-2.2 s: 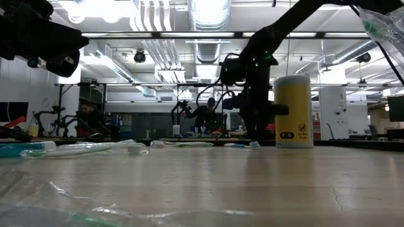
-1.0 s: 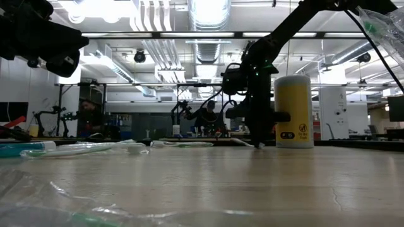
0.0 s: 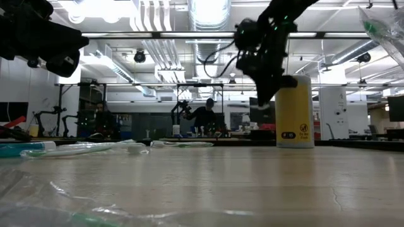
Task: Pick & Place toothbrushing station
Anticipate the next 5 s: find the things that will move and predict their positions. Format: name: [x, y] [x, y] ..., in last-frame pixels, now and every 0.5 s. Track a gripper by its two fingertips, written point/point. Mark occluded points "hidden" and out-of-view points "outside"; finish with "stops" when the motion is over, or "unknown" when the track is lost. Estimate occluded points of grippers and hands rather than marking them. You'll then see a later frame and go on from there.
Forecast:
blue and white toothbrush: [248, 106] [269, 66] [295, 38] [324, 17] [340, 1] [308, 5] [297, 16] [297, 11] [298, 7] stops
robot's left gripper: [88, 35]/[81, 30] [88, 35]/[81, 30] [88, 35]/[81, 30] [88, 35]/[81, 29] [88, 35]/[81, 29] [88, 35]/[82, 30] [95, 33]/[91, 26] [102, 19]/[101, 9] outside outside outside
robot's right gripper: [261, 106]/[262, 107] [284, 62]/[285, 63] [327, 34]/[327, 36] [351, 14]/[349, 16] outside/[355, 1] [351, 22]/[348, 25] [340, 27]/[338, 29] [337, 25]/[335, 27] [332, 19]/[330, 22] stops

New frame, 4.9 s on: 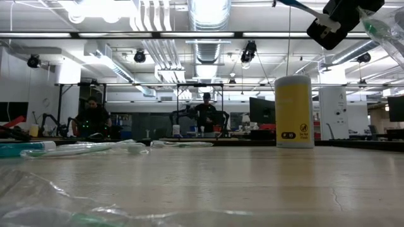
blue and white toothbrush: [298, 6] [303, 1] [306, 1] [306, 1] [306, 1] [307, 1] stops
robot's right gripper: [332, 19]/[330, 22] [326, 11]/[324, 14] [325, 9]/[323, 12] [325, 9]/[323, 11] [325, 9]/[323, 12] [325, 9]/[323, 11] [323, 6]/[321, 9] stops

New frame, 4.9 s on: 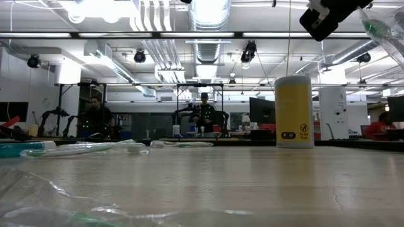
blue and white toothbrush: [309, 1] [310, 1] [311, 1] [308, 1] [307, 1] [294, 17] [231, 99] [188, 154] stops
robot's left gripper: outside outside outside outside outside outside outside outside outside outside [186, 47]/[187, 45]
robot's right gripper: [322, 4]/[320, 7] [321, 5]/[319, 8] outside/[316, 13] [320, 1]/[308, 21] [318, 4]/[307, 23] [327, 12]/[318, 29] outside/[286, 6] [290, 18]/[283, 34] [270, 42]/[265, 56] [251, 50]/[248, 64] [250, 35]/[248, 48]

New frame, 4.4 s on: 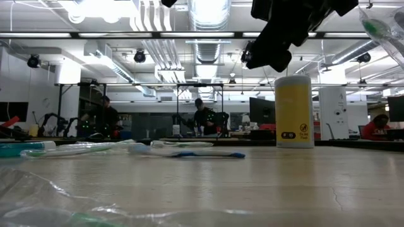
blue and white toothbrush: [188, 153] [189, 153] [189, 154] [191, 154] [198, 154] [204, 154] [235, 155] [242, 155] [243, 156] [246, 156] [249, 156]
robot's left gripper: outside [194, 32]/[196, 30] [148, 102]/[146, 102] [135, 138]/[132, 140] [131, 138]/[129, 140] [143, 144]/[141, 145] [201, 125]/[200, 126] [173, 126]/[172, 127] [181, 132]/[181, 133] [184, 139]/[184, 140] [189, 142]/[189, 143]
robot's right gripper: [252, 50]/[249, 64] [249, 41]/[247, 54] [255, 12]/[252, 27] [255, 15]/[252, 30] [254, 15]/[251, 30] [255, 15]/[252, 30] [255, 15]/[252, 30] [256, 18]/[253, 33] [257, 20]/[254, 34] [262, 28]/[259, 41] [263, 29]/[260, 43]

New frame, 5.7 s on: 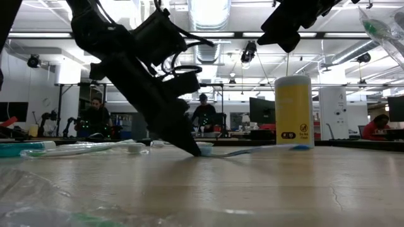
blue and white toothbrush: [254, 150] [297, 150] [309, 160] [313, 160] [314, 160] [314, 160] [314, 160] [313, 160] [312, 160] [327, 159] [310, 123]
robot's left gripper: [197, 144]/[198, 144] [231, 144]/[233, 145] [257, 142]/[260, 142] [239, 122]/[241, 122] [215, 16]/[217, 15] outside outside [172, 2]/outside [173, 1]/outside stops
robot's right gripper: [263, 29]/[259, 42] [263, 29]/[260, 42] [264, 30]/[260, 43] [264, 30]/[261, 43] [262, 37]/[263, 52] [257, 85]/[266, 96] [265, 121]/[277, 129] [269, 139]/[283, 145] [269, 148]/[277, 152] [271, 148]/[271, 148] [255, 109]/[255, 109]

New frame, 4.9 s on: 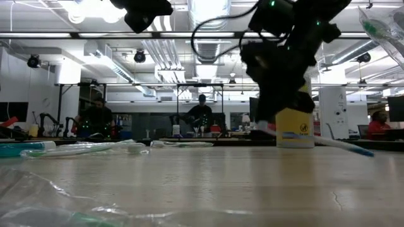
blue and white toothbrush: [314, 139] [294, 59] hidden hidden hidden hidden hidden hidden hidden hidden hidden
green toothbrush in clear wrapper: [385, 38] [385, 38] [385, 38] [385, 38] [385, 38] [385, 38] [385, 38] [385, 38] [392, 32] [398, 27] [398, 26]
robot's right gripper: [259, 122]/[259, 122] [256, 41]/[256, 42] outside outside outside outside outside outside outside outside outside

